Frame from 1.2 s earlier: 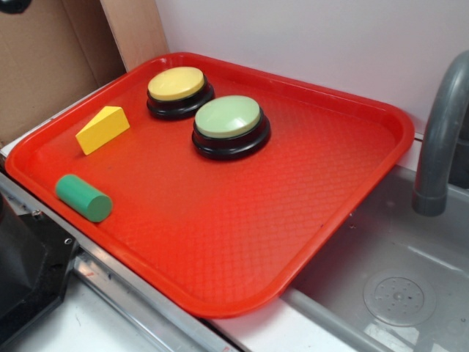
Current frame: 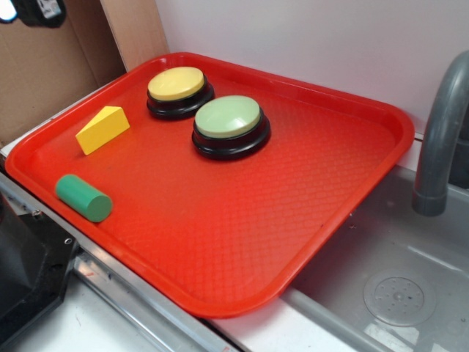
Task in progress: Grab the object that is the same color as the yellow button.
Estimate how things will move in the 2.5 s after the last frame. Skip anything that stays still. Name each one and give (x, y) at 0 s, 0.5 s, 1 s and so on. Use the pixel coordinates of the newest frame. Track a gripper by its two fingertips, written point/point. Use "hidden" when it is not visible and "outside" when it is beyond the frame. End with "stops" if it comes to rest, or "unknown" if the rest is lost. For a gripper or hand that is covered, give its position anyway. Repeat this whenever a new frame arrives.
yellow triangular block: (103, 129) (103, 129) (103, 129) (103, 129) (103, 128) (111, 102)
black robot gripper: (3, 20)/(40, 24) (22, 63)/(58, 65) (53, 103)/(89, 108) (80, 131)/(113, 140) (83, 125)/(100, 132) (90, 98)/(108, 106)

